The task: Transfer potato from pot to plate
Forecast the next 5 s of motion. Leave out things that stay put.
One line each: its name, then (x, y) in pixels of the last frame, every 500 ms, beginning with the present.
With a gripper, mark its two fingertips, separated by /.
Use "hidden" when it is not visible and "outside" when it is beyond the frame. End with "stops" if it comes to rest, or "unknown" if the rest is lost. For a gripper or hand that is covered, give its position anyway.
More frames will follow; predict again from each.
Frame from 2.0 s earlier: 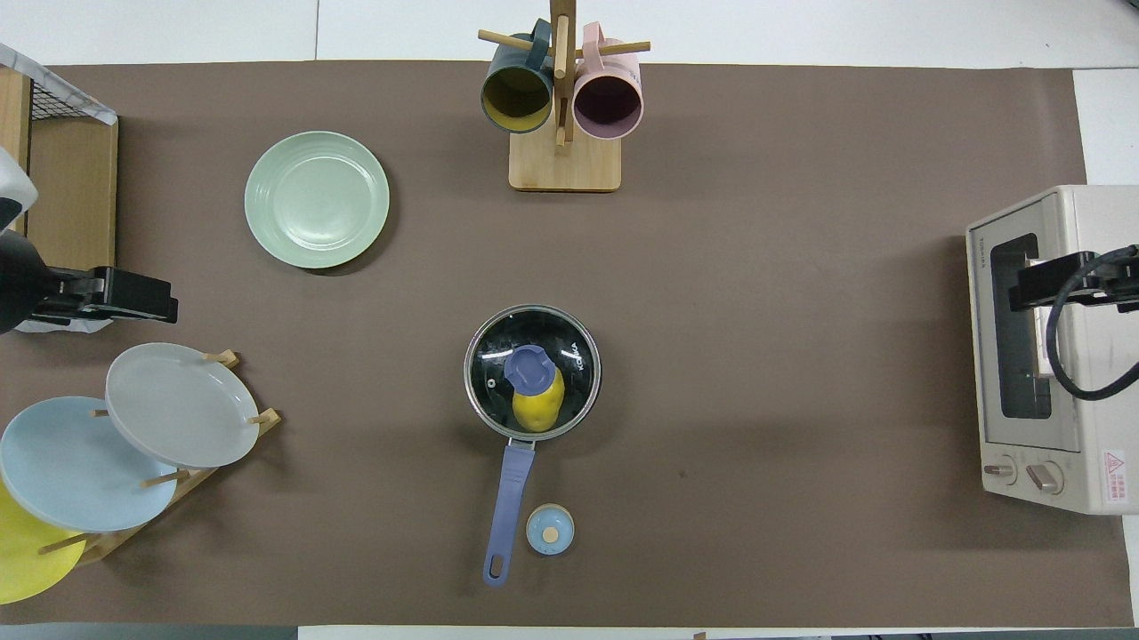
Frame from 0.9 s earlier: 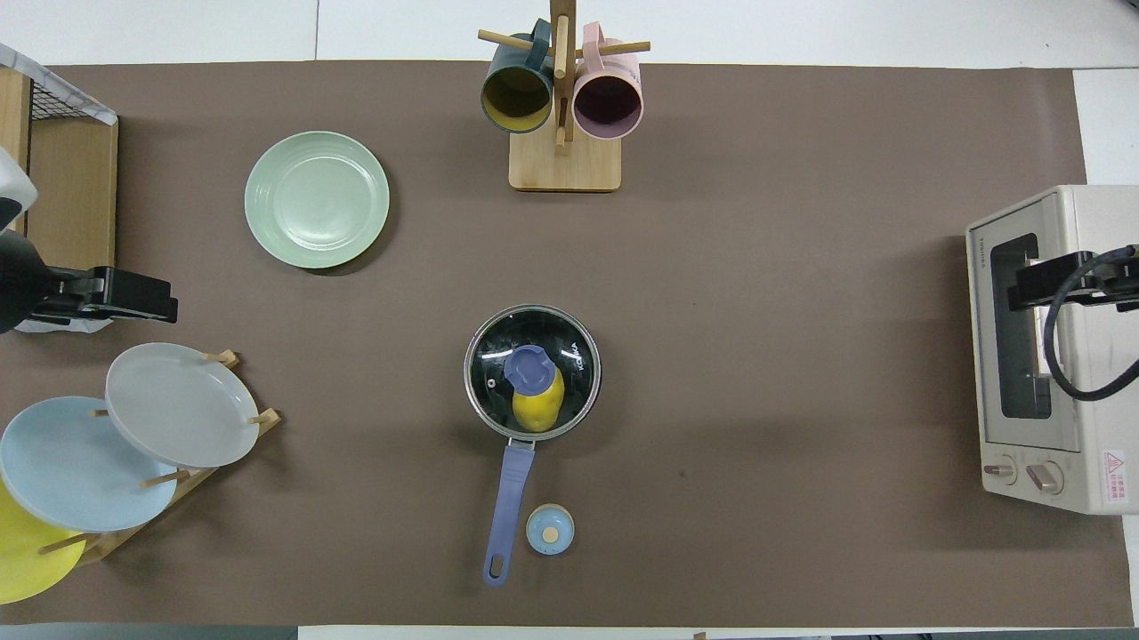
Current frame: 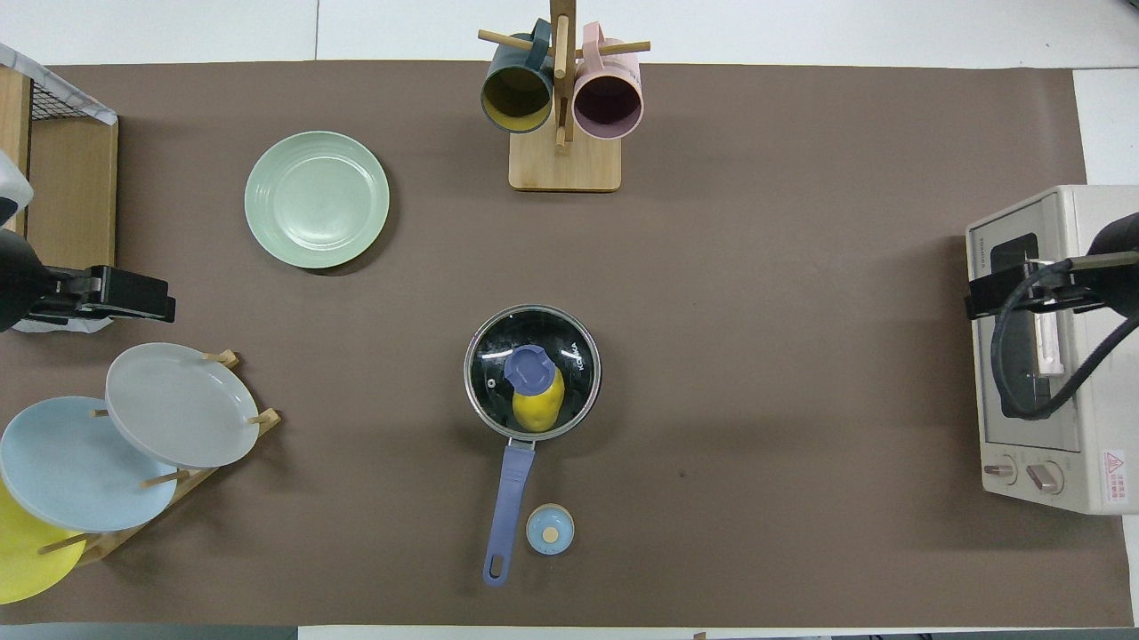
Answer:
glass lid with blue knob: (532, 372) (532, 372) (532, 372) (532, 372) hidden (532, 372) (538, 368) (569, 351) (707, 277) (840, 270) (858, 282)
robot's left gripper: (164, 308)/(62, 311) (164, 308)/(62, 311) (164, 308)/(62, 311) (163, 304)/(62, 307) (163, 299)/(62, 302) (163, 296)/(61, 299) (163, 295)/(61, 298) (164, 294)/(63, 297) (213, 295)/(112, 291) (391, 309)/(300, 303) (556, 353)/(481, 347)
robot's right gripper: (1072, 301)/(973, 307) (926, 306)/(832, 318) (672, 341)/(584, 344) (572, 353)/(496, 357) (570, 357)/(497, 364) (561, 367)/(496, 375) (556, 367)/(507, 373) (568, 354)/(518, 360) (747, 258)/(697, 273) (898, 247)/(855, 265) (886, 269)/(847, 286)

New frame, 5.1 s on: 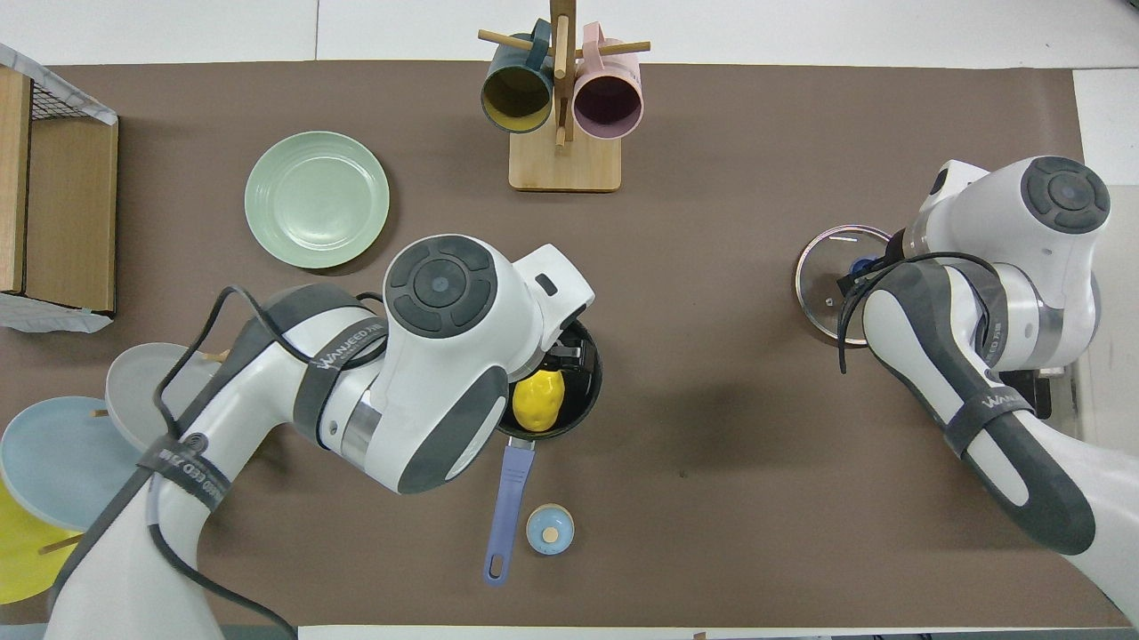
yellow potato: (537, 396) (537, 396) (537, 396) (538, 396) (539, 396) (527, 377) (415, 288) (300, 208) (310, 206) stops
robot's left gripper: (565, 360)/(493, 354) (561, 376)/(494, 373) (571, 382)/(506, 379) (572, 383)/(508, 380) (559, 381)/(520, 379) (549, 360)/(508, 359) (439, 261)/(390, 265) (314, 180)/(270, 183) (324, 188)/(285, 189) (333, 184)/(275, 185) (252, 150)/(173, 151)
robot's right gripper: (888, 269)/(848, 286) (930, 253)/(863, 270) (1084, 270)/(989, 279) (1120, 305)/(1021, 313) (1125, 300)/(1026, 306) (1127, 290)/(1028, 296) (1122, 281)/(1023, 288) stops

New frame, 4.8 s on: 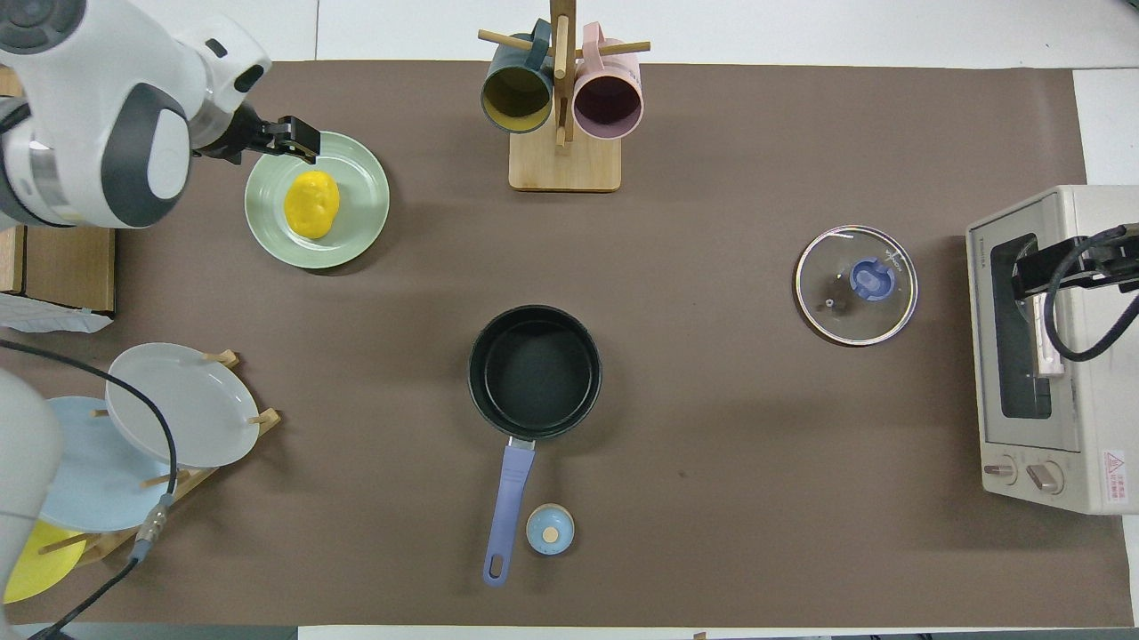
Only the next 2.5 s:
robot's left gripper: (303, 152)/(233, 152) (172, 197)/(72, 199) (182, 283)/(83, 285) (172, 285)/(73, 287) stops

